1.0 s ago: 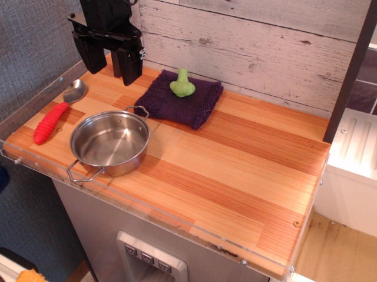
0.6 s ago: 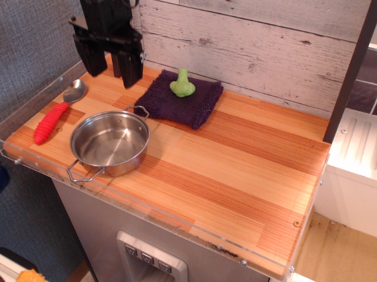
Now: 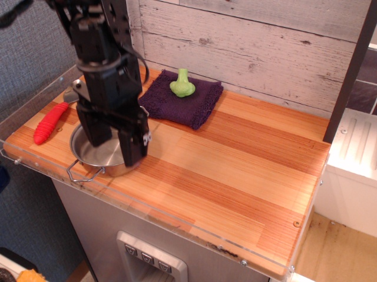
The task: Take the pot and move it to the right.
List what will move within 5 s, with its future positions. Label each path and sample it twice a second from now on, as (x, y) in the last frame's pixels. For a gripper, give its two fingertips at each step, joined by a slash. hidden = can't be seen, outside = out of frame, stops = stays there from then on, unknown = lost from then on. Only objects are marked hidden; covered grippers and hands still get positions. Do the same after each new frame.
steel pot with two handles: (110, 143) (110, 143) (110, 143) (110, 143) (110, 138) (120, 133) (173, 130) (202, 144) (201, 167) (204, 172) (204, 175)
black robot gripper: (101, 143)/(134, 163) (115, 150)/(147, 172) (121, 149)/(154, 170) (130, 156)/(148, 168) (131, 150)/(143, 157) (138, 141)/(146, 146) (192, 142)/(201, 147) (220, 160)/(228, 167) (213, 188)/(220, 195) (208, 182)/(220, 193) (173, 132)/(207, 160)

